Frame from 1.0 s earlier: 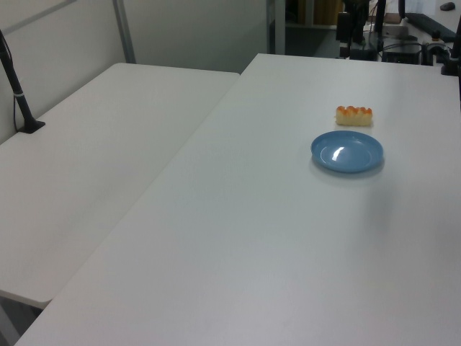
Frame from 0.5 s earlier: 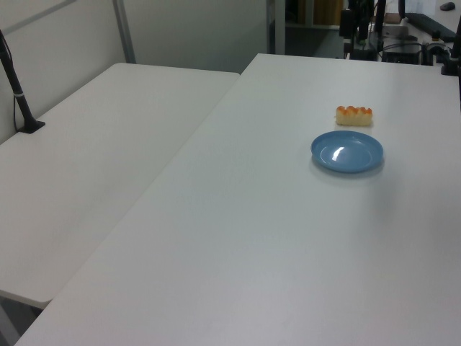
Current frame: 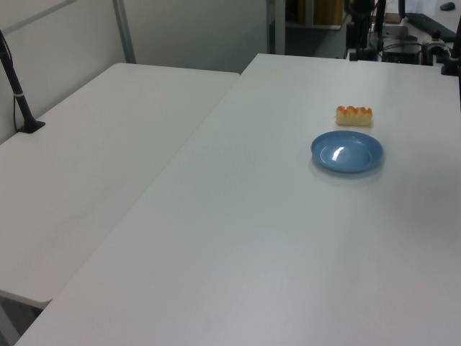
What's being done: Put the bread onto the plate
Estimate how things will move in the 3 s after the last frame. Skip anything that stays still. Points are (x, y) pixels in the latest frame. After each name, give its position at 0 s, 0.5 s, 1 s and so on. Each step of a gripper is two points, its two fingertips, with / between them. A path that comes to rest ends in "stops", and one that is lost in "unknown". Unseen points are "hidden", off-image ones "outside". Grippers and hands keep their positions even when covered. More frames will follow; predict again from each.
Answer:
toasted bread roll: (354, 116) (354, 116) (354, 116) (352, 113) (349, 108) (341, 138) (346, 151)
gripper: (364, 50)/(355, 62) (366, 91)/(362, 105) (362, 106)/(359, 120) (358, 116)/(357, 120) (354, 112)/(353, 117) (344, 140)/(344, 146) (345, 137)/(343, 156)

